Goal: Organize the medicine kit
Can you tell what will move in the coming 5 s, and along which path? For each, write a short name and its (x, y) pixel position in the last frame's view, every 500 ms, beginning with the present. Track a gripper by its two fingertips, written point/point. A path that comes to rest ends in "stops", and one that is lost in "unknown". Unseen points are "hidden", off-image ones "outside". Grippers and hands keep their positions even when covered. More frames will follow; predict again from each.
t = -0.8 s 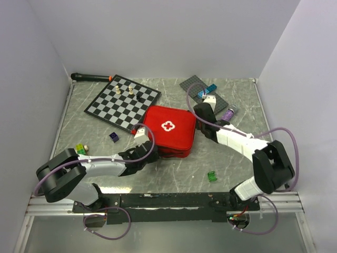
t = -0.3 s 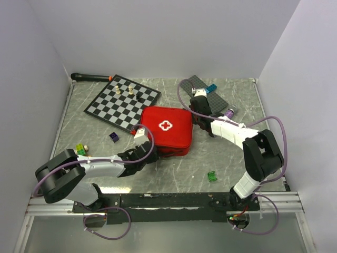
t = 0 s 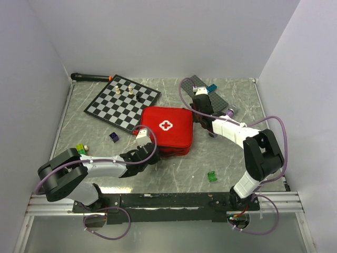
red first aid kit: (166, 130) (176, 133) (180, 134) (179, 135) (178, 135) (177, 135) (176, 135) (177, 136) (178, 138) stops
robot's left gripper: (159, 154)/(159, 154) (166, 155)/(166, 155) (170, 157)/(170, 157) (171, 158)/(171, 158) (172, 160)/(172, 160) (174, 160)/(174, 160) (174, 160)/(174, 160) (173, 160)/(173, 160) (154, 160)/(171, 164) (147, 149)/(165, 149) (141, 148)/(159, 146)
robot's right gripper: (198, 114)/(198, 114) (207, 116)/(207, 116) (210, 113)/(210, 113) (207, 112)/(207, 112) (205, 110)/(205, 110) (198, 107)/(198, 107) (194, 106)/(194, 106) (187, 103)/(195, 105) (200, 95)/(212, 100) (202, 115)/(203, 115) (207, 112)/(215, 115)

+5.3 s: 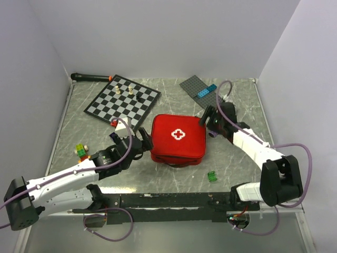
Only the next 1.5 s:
robot's left gripper: (134, 142)/(151, 137) (132, 140)/(149, 135) (106, 124)/(120, 114) (105, 125)/(118, 114)
robot's right gripper: (199, 122)/(211, 127) (187, 128)/(200, 132) (205, 108)/(220, 113) (210, 109)/(228, 113)

